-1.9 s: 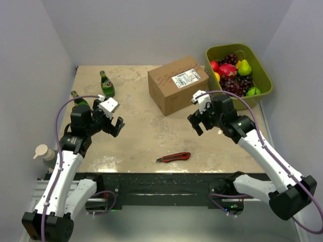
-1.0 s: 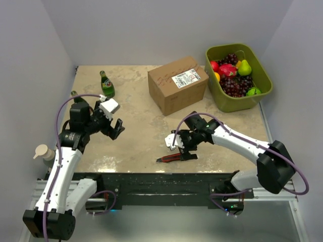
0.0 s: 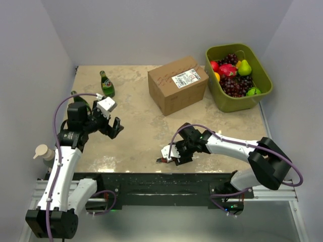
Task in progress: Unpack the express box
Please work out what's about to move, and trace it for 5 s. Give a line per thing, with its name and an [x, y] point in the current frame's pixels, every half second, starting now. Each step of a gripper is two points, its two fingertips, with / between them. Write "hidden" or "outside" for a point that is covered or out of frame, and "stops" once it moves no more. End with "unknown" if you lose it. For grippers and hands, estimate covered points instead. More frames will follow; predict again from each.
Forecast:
red and black utility knife: [175, 157] [176, 158] [169, 136] [166, 126] stops
robot's left gripper: [110, 116]/[123, 127] [122, 121]/[131, 132] [141, 121]/[146, 130] [149, 121]/[152, 128] [152, 121]/[155, 125] [155, 123]/[156, 126] [156, 124]/[156, 126] [155, 125]/[155, 126] [154, 124]/[154, 126] [155, 123]/[156, 124] [158, 123]/[158, 125]
robot's right gripper: [179, 161]/[175, 152] [179, 157]/[177, 154] [172, 129]/[172, 123] [172, 129]/[172, 123] [170, 129]/[170, 123] [168, 129]/[168, 122] [166, 127]/[166, 121] [164, 131]/[163, 118] [170, 111]/[173, 94] [167, 129]/[166, 116] [166, 130]/[164, 119]

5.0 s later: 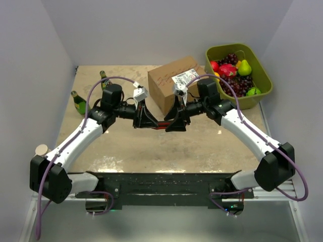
red and black utility knife: [165, 125] [165, 125] [166, 124] [167, 124] [171, 123] [176, 121] [177, 118] [176, 119] [176, 121] [177, 124] [179, 127]
robot's left gripper: [158, 123]/[158, 125] [158, 123]/[158, 125] [158, 123]/[158, 124] [158, 121]/[159, 124] [157, 120]/[158, 129] [151, 109]/[154, 118] [162, 114]/[164, 124] [168, 121]/[168, 122] [167, 123]/[167, 125] [165, 125]/[165, 126] [168, 128]/[168, 129]
robot's right gripper: [166, 130]/[164, 119] [167, 131]/[166, 123] [169, 131]/[167, 126] [168, 129]/[168, 126] [173, 128]/[173, 124] [180, 126]/[180, 122] [179, 122]/[179, 118] [180, 123]/[180, 119] [176, 133]/[176, 121] [173, 129]/[174, 120] [172, 128]/[173, 116]

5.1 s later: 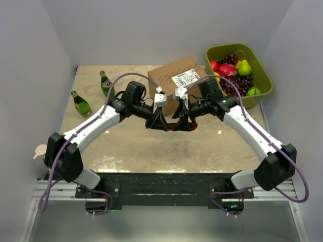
red and black utility knife: [179, 127] [180, 127] [179, 127] [179, 126] [179, 126] [181, 125] [184, 124] [187, 120] [198, 104] [210, 91] [215, 80]
robot's left gripper: [168, 127]/[168, 129] [169, 127]/[169, 128] [168, 126]/[168, 127] [168, 123]/[168, 125] [168, 123]/[168, 126] [168, 123]/[168, 125] [164, 116]/[165, 125] [155, 102]/[159, 113] [155, 74]/[164, 86] [166, 65]/[178, 74] [170, 73]/[173, 77]
robot's right gripper: [172, 129]/[172, 118] [172, 131]/[171, 123] [171, 132]/[171, 124] [171, 128]/[171, 125] [171, 128]/[171, 125] [169, 132]/[168, 128] [170, 130]/[170, 128] [178, 125]/[179, 123] [196, 94]/[198, 91] [204, 85]/[206, 84] [209, 85]/[211, 84]

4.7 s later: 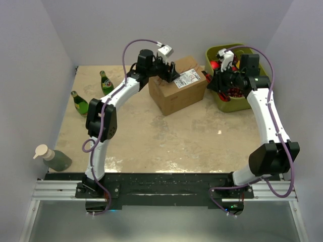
red and black utility knife: [217, 87] [214, 74] [207, 64] [199, 68] [202, 84] [209, 93] [209, 77] [182, 93] [163, 104] stops
cardboard box with shipping label: [178, 85] [178, 85] [178, 85] [171, 90] [171, 100] [174, 111] [176, 117] stops
robot's left gripper: [171, 68]/[180, 75] [163, 74]/[168, 86] [150, 86]/[160, 98] [134, 96]/[148, 103] [130, 96]/[144, 102] [133, 110]/[146, 115] [129, 110]/[143, 115] [124, 95]/[139, 99] [123, 89]/[138, 91] [137, 90]/[148, 93] [138, 90]/[148, 92]
robot's right gripper: [208, 86]/[210, 85] [208, 74]/[211, 73] [202, 62]/[205, 61] [189, 64]/[192, 63] [194, 80]/[196, 79] [199, 100]/[201, 99] [202, 72]/[204, 70] [167, 101]/[167, 98] [166, 106]/[165, 103] stops

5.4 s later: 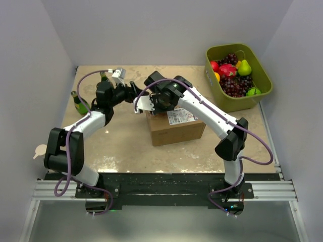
red and black utility knife: [163, 105] [164, 106] [167, 106] [174, 104] [184, 101] [197, 98] [208, 95] [219, 84] [212, 86] [195, 99] [189, 103]
robot's left gripper: [138, 90]/[148, 92] [139, 91]/[149, 94] [141, 91]/[152, 95] [147, 92]/[157, 98] [153, 96]/[162, 102] [153, 95]/[162, 102] [153, 95]/[162, 102] [153, 95]/[162, 102] [158, 81]/[165, 96] [170, 85]/[173, 99] [177, 92]/[178, 103]
robot's right gripper: [167, 108]/[166, 105] [168, 109]/[167, 105] [170, 108]/[169, 105] [183, 106]/[182, 103] [189, 105]/[189, 102] [201, 103]/[201, 100] [221, 100]/[220, 97] [233, 93]/[233, 90] [205, 93]/[206, 90] [182, 107]/[182, 104] [181, 107]/[181, 105]

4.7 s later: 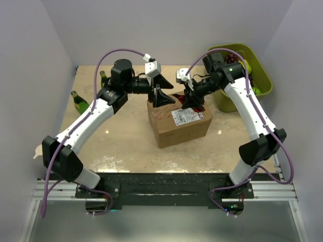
red and black utility knife: [189, 102] [189, 103] [189, 105] [174, 105] [172, 105] [177, 106] [182, 106] [181, 106] [179, 109] [177, 107] [177, 106]
robot's left gripper: [173, 87]/[175, 101] [178, 94]/[179, 103] [180, 98]/[180, 99] [164, 99]/[164, 100] [162, 97]/[162, 98] [159, 90]/[161, 108] [171, 98]/[172, 110] [174, 104]/[174, 106] [172, 110]/[171, 112] stops
robot's right gripper: [182, 107]/[182, 104] [181, 108]/[180, 105] [180, 109]/[180, 106] [178, 119]/[180, 107] [174, 113]/[174, 111] [186, 113]/[186, 110] [189, 111]/[188, 107] [189, 111]/[189, 105] [185, 115]/[187, 105] [181, 110]/[182, 103] [180, 110]/[180, 104]

